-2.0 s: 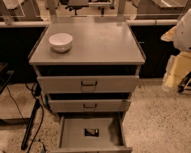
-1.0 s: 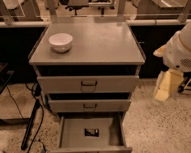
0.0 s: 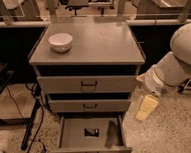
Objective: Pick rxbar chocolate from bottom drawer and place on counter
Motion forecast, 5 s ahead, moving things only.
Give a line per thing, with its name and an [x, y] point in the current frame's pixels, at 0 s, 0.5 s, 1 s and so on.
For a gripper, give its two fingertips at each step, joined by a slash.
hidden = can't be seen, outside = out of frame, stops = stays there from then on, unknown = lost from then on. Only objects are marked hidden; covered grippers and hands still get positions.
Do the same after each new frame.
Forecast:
robot gripper: [137, 121]/[137, 79] [133, 125]/[134, 85] [128, 126]/[132, 90] [123, 129]/[128, 94] [118, 131]/[125, 98] [116, 132]/[124, 100] [111, 134]/[119, 104] [110, 135]/[118, 105] [109, 137]/[117, 110] [108, 138]/[115, 110] [104, 137]/[111, 110]

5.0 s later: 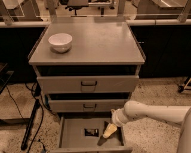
robot gripper: [104, 137]/[111, 110] [103, 139]/[110, 112] [98, 142]/[105, 116] [97, 143]/[104, 118] [96, 143]/[103, 117] [95, 142]/[102, 117] [92, 140]/[99, 117] [91, 141]/[98, 118] [90, 141]/[98, 119] [89, 142]/[98, 120] [88, 143]/[96, 122]

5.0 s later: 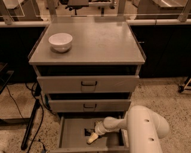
black rxbar chocolate bar: [92, 132] [92, 132] [92, 132] [92, 132] [92, 132] [92, 132] [92, 132] [92, 132] [93, 131] [93, 130] [93, 128]
robot gripper: [88, 143]/[96, 122] [88, 142]/[95, 121] [87, 142]/[94, 121] [86, 142]/[93, 121] [86, 142]/[92, 121] [86, 140]/[92, 121] [86, 137]/[92, 122] [86, 136]/[91, 122] [87, 132]/[90, 123] [87, 131]/[90, 123] [87, 129]/[90, 122]

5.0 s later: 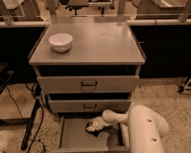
black rxbar chocolate bar: [93, 128] [94, 126] [95, 128] [97, 133] [98, 135] [99, 134] [101, 132] [103, 129] [104, 127] [106, 124] [107, 120]
robot gripper: [87, 129]/[90, 122] [88, 127]/[90, 119] [88, 128]/[91, 121] [91, 133]/[93, 125] [91, 135]/[94, 128] [92, 134]/[94, 127] [93, 131]/[97, 124] [95, 129]/[98, 121] [96, 127]/[100, 118] [97, 124]/[102, 115] [99, 119]/[103, 111]

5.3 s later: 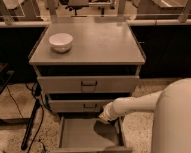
black rxbar chocolate bar: [108, 117] [110, 111] [114, 102] [115, 100] [117, 98] [118, 95] [122, 90] [125, 83] [127, 75] [129, 67] [130, 60]
robot gripper: [99, 117]/[103, 108] [101, 111]/[105, 102] [103, 102]/[107, 92] [104, 100]/[109, 90] [106, 98]/[110, 87] [107, 95]/[111, 84] [110, 91]/[114, 79] [114, 84]/[118, 72] [116, 77]/[120, 64] [118, 70]/[123, 56] [119, 63]/[123, 49]

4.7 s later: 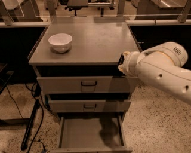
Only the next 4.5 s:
black rxbar chocolate bar: [130, 65] [130, 58] [129, 52] [127, 47] [121, 45] [115, 46] [110, 50] stops
robot gripper: [119, 68]/[124, 54] [119, 61]/[123, 47] [119, 55]/[123, 41] [116, 50]/[121, 36] [111, 48]/[114, 35] [105, 48]/[107, 37] [101, 53]/[101, 43] stops

